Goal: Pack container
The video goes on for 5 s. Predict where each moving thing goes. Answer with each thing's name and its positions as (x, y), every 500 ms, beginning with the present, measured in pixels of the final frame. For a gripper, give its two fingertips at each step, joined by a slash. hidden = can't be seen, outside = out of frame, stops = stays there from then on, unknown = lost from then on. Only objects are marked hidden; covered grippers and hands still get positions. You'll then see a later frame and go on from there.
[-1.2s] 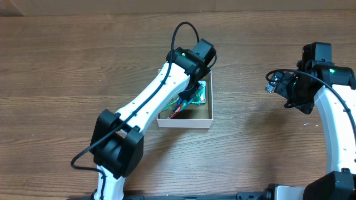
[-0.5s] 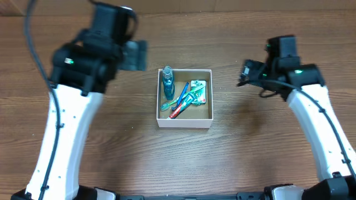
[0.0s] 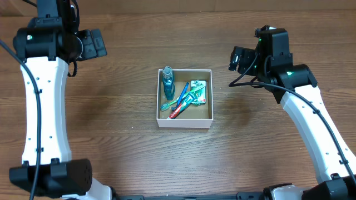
robot's left gripper: (68, 55)/(100, 46) (71, 61)/(104, 52) (62, 85)/(102, 79) (77, 132)/(112, 128) (83, 141)/(116, 137) (84, 143)/(117, 139) stops
robot's right gripper: (233, 56)/(261, 61) (240, 58)/(269, 64) (253, 86)/(283, 93) (254, 108)/(284, 115) (254, 108)/(284, 115) (256, 109)/(286, 116) (253, 113)/(284, 111) (243, 116)/(273, 110) stops

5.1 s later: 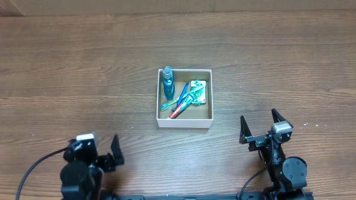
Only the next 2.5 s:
robot's left gripper: (85, 139)/(116, 134) (89, 119)/(119, 117) stops

